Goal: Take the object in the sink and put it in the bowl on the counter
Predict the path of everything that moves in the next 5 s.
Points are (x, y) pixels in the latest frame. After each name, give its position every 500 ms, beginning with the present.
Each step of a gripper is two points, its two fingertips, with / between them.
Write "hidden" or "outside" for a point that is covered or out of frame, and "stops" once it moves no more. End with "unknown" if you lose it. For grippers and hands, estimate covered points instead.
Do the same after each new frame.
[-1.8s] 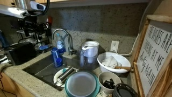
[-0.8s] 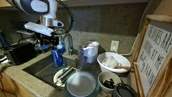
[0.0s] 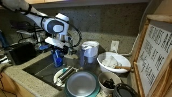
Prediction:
gripper: (63, 57)/(54, 54) (66, 56)/(58, 53) (66, 58)/(59, 54) (67, 63)/(60, 60) (69, 65)/(62, 61) (69, 66)/(63, 63) (68, 68)/(62, 65) (67, 70)/(62, 67) (68, 72)/(62, 69) stops

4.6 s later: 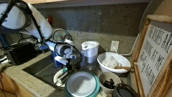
stainless steel tumbler: (66, 75) (66, 75) (66, 75) (66, 75) (65, 74) (65, 74) (65, 73) (65, 72) (66, 71) (68, 69) (68, 66)
gripper: (68, 73)/(62, 69) (69, 73)/(64, 70) (71, 75)/(65, 71) (71, 74)/(66, 71) (70, 74)/(65, 71) (70, 72)/(65, 70) (70, 71)/(65, 69) (70, 70)/(66, 68) (70, 68)/(66, 67) (71, 65)/(67, 64) (71, 63)/(67, 62)

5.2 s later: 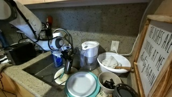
stainless steel tumbler: (69, 65) (65, 64) (62, 62) (59, 61) (57, 61) (57, 62) (56, 61) (53, 60) (49, 58) (45, 56) (42, 58)
gripper: (71, 63)/(67, 61) (68, 61)/(64, 59) (64, 59)/(60, 57) (60, 57)/(57, 55) (59, 58)/(56, 56) (59, 58)/(56, 56) (58, 58)/(56, 56) (53, 55)/(52, 54) (47, 54)/(49, 53) (43, 51)/(47, 51) (40, 53)/(46, 53)

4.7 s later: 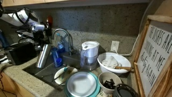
stainless steel tumbler: (44, 56) (42, 60) (43, 60) (49, 61) (55, 62) (60, 62) (64, 63) (64, 64) (65, 66) (68, 66) (70, 67)
gripper: (42, 51)/(46, 51) (38, 55)/(45, 55) (40, 54)/(48, 54) (45, 54)/(53, 55) (48, 57)/(56, 57) (55, 55)/(63, 56) (60, 56)/(67, 57) (60, 57)/(67, 58) (61, 59)/(68, 60) (63, 59)/(71, 59) (66, 60)/(73, 60)

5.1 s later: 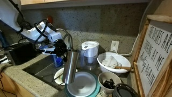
stainless steel tumbler: (71, 67) (74, 70) (78, 71) (79, 71) (79, 70) (77, 72) (76, 72) (78, 72) (80, 73) stops
gripper: (67, 61)/(74, 61) (70, 64)/(77, 63) (74, 65)/(81, 63) (75, 66)/(82, 64) (74, 65)/(81, 64) (71, 66)/(80, 64) (71, 68)/(80, 66) (74, 68)/(82, 66) stops

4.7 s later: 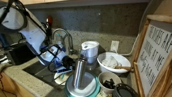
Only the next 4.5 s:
stainless steel tumbler: (80, 73) (79, 74) (79, 74) (78, 74) (78, 74) (77, 74) (76, 74) stops
gripper: (75, 69)/(83, 67) (75, 69)/(82, 67) (74, 67)/(82, 65) (73, 65)/(81, 63) (73, 65)/(81, 63) (72, 65)/(81, 63) (70, 64)/(79, 63) (69, 62)/(78, 61) (71, 60)/(79, 58) (75, 58)/(79, 56)

